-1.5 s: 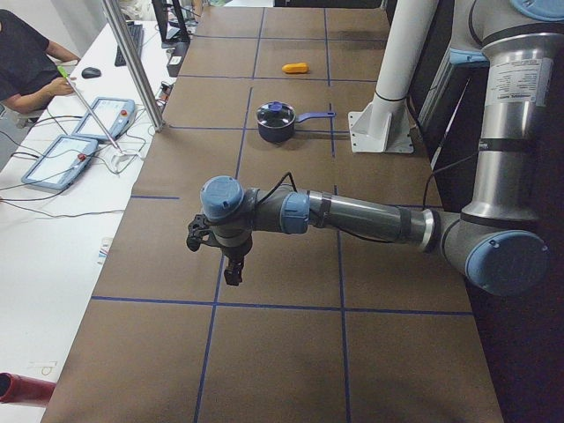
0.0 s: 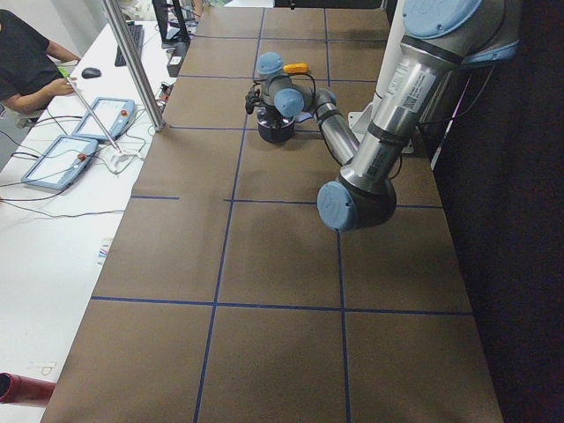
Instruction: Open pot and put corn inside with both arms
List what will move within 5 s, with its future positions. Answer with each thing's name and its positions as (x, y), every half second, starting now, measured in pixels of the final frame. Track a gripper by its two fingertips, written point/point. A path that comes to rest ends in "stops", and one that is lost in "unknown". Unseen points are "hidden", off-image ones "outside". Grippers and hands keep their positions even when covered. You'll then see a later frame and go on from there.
glass lid with blue knob: (275, 113) (275, 113) (275, 113) (275, 113) (275, 113) (275, 113) (275, 113) (274, 114) (273, 116) (278, 137) (284, 162)
left gripper: (275, 129)/(278, 124) (276, 109)/(278, 105) (275, 108)/(275, 105) (276, 108)/(277, 105) (277, 108)/(278, 105) (276, 109)/(277, 105) (275, 109)/(276, 106) (274, 111)/(275, 107) (273, 113)/(274, 109) (277, 135)/(278, 130) (281, 162)/(282, 156)

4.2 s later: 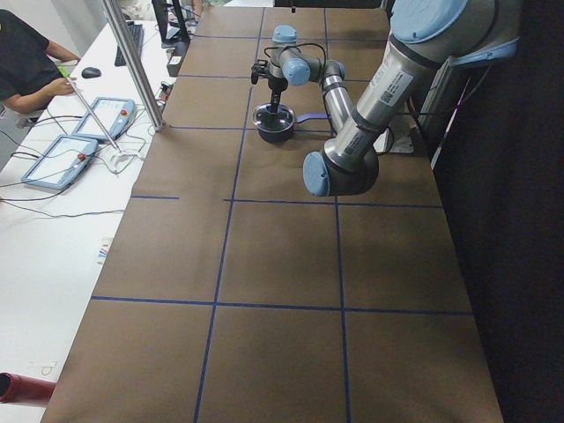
glass lid with blue knob: (273, 116) (281, 147) (283, 166) (282, 174) stops
yellow corn cob: hidden (295, 68) (295, 68) (295, 68) (295, 68) (295, 68) (295, 68) (289, 77) (281, 88) (276, 98) (275, 108)
left gripper: (273, 113)/(274, 109) (280, 146)/(280, 140) (281, 166)/(282, 160) (279, 174)/(280, 168) (277, 179)/(279, 171) (275, 179)/(278, 171) (274, 179)/(277, 170) (274, 177)/(276, 169) (273, 175)/(276, 167) (273, 174)/(276, 167) (265, 186)/(268, 179)
right gripper: (293, 13)/(293, 11) (293, 15)/(293, 12) (293, 19)/(293, 16) (293, 30)/(293, 26) (293, 48)/(293, 44) (294, 61)/(294, 56) (294, 71)/(294, 66) (288, 80)/(288, 75) (282, 91)/(282, 85) (277, 101)/(277, 96) (276, 100)/(276, 95)

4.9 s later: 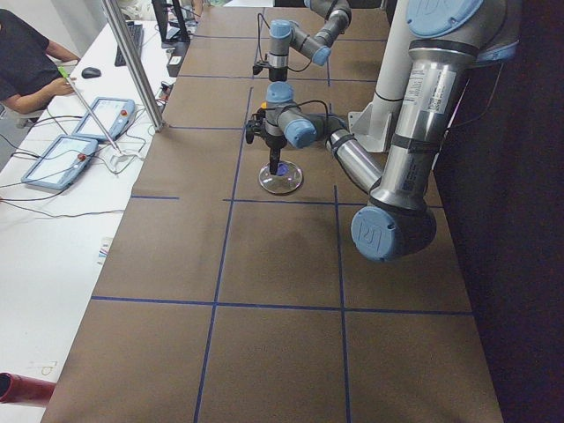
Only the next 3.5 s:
yellow corn cob: (275, 106) (275, 115) (276, 123) stops
left gripper: (272, 174)/(275, 167) (246, 218)/(251, 213) (220, 263)/(227, 259) (212, 286)/(220, 282) (223, 287)/(230, 283) (234, 287)/(241, 283) (236, 286)/(243, 282) (239, 285)/(246, 281)
right gripper: (276, 108)/(276, 103) (276, 78)/(276, 73) (277, 47)/(277, 43) (279, 27)/(279, 24) (284, 19)/(284, 16) (288, 10)/(288, 7) stops

